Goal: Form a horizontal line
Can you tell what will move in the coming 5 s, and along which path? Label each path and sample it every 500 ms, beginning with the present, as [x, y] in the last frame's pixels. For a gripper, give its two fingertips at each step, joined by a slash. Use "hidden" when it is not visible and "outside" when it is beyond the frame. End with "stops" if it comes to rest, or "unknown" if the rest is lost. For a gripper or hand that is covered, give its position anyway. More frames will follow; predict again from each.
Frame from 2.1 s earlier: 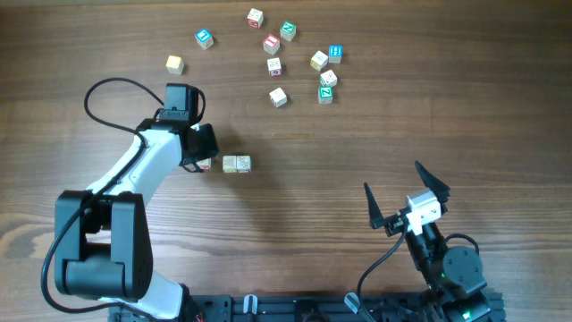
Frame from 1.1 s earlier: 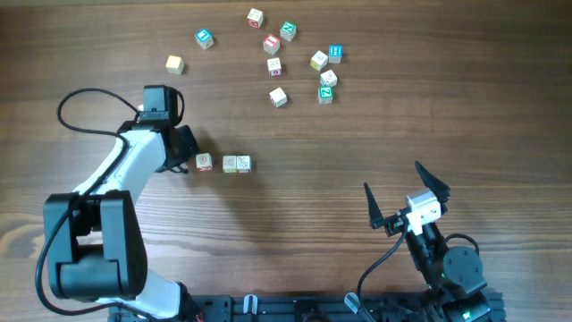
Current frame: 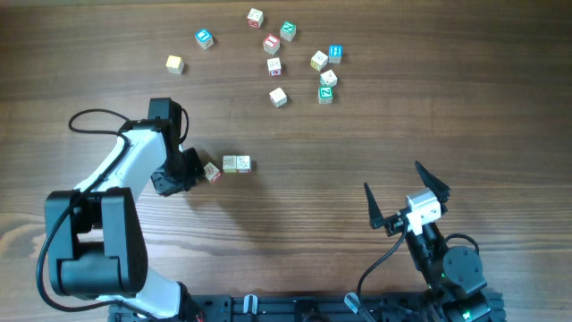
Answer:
robot's left gripper: [190, 184]/[190, 184] [212, 179]/[212, 179] [196, 168]/[197, 168] [203, 168]/[203, 168] [205, 171]/[205, 171] [205, 173]/[205, 173] [205, 186]/[205, 186] [220, 179]/[220, 179] [202, 165]/[202, 165] [201, 157]/[202, 157] [203, 160]/[203, 160]

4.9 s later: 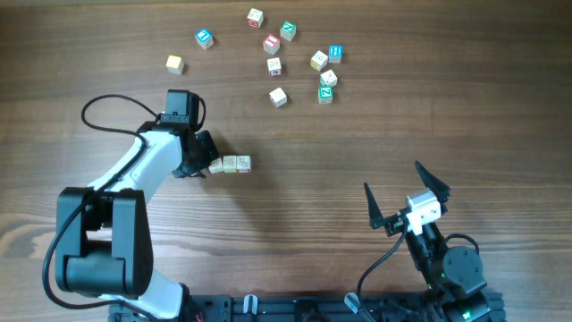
robot's left gripper: [203, 161]/[203, 161] [209, 158]/[209, 158] [207, 159]/[207, 159] [189, 112]/[189, 112] [112, 124]/[134, 99] [99, 136]/[125, 105] stops
robot's right gripper: [366, 183]/[414, 162] [366, 183]/[414, 162] [366, 183]/[414, 162] [366, 183]/[414, 162] [366, 183]/[414, 162] [366, 183]/[414, 162] [366, 183]/[413, 162] [419, 172]/[485, 148] [346, 25]/outside [340, 55]/[369, 54] [318, 92]/[334, 90]

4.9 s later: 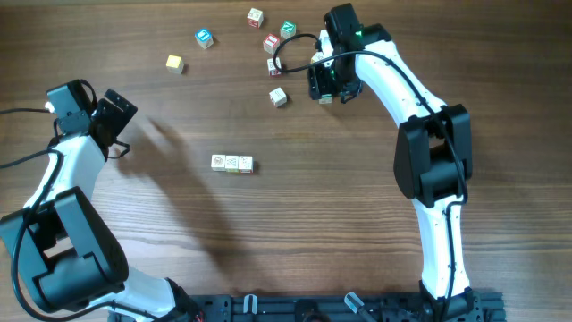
green letter Z block: [325, 95] [326, 95] [329, 100] [313, 128] [283, 169] [272, 170] stops
robot's right gripper: [313, 93]/[337, 89] [321, 95]/[333, 93] [326, 95]/[336, 93] [302, 131]/[313, 130] [267, 167]/[279, 165] [265, 170]/[276, 170] [257, 162]/[284, 164] [269, 148]/[288, 148] [285, 158]/[286, 158] [285, 173]/[285, 173] [285, 174]/[286, 174]

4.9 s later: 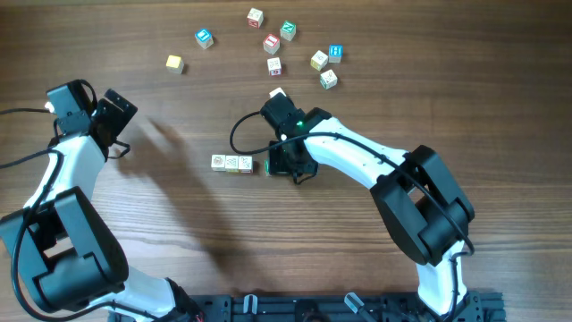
green letter Z block: [272, 167] [270, 166] [269, 166] [267, 165] [266, 164] [264, 164] [260, 164] stops
robot's right gripper: [283, 171]/[283, 171] [279, 170]/[279, 170] [279, 184]/[281, 184] [279, 180]/[281, 180] [276, 168]/[280, 168] [274, 165]/[278, 165] [269, 164]/[273, 165] [267, 163]/[272, 164] [279, 165]/[283, 165] stops

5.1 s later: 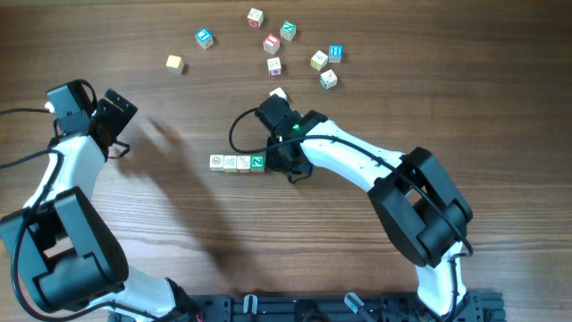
white block with green side: [328, 79] [328, 79] [328, 79] [328, 79] [328, 79] hidden hidden hidden hidden [329, 84] [312, 105]
robot's right gripper: [279, 164]/[285, 165] [277, 161]/[281, 162] [304, 55]/[340, 62] [315, 67]/[352, 61] [309, 70]/[342, 64] [303, 88]/[331, 82] [304, 83]/[333, 80] [318, 77]/[330, 76] [320, 81]/[331, 81] [323, 76]/[334, 76] [311, 113]/[322, 113]

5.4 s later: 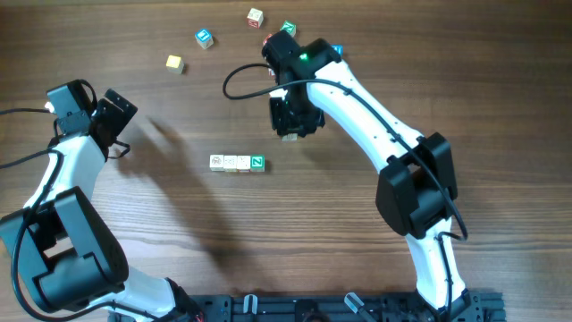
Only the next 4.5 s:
white block with green side: [290, 132] [292, 146] [293, 157] [292, 160] [291, 163] [290, 165] hidden hidden hidden [287, 160]
robot's right gripper: [283, 133]/[295, 132] [288, 157]/[299, 157] [279, 158]/[303, 159] [276, 139]/[302, 139] [297, 139]/[317, 140] [291, 154]/[312, 155] [314, 172]/[334, 173] [295, 180]/[316, 178] [295, 181]/[317, 179] [313, 166]/[334, 165]

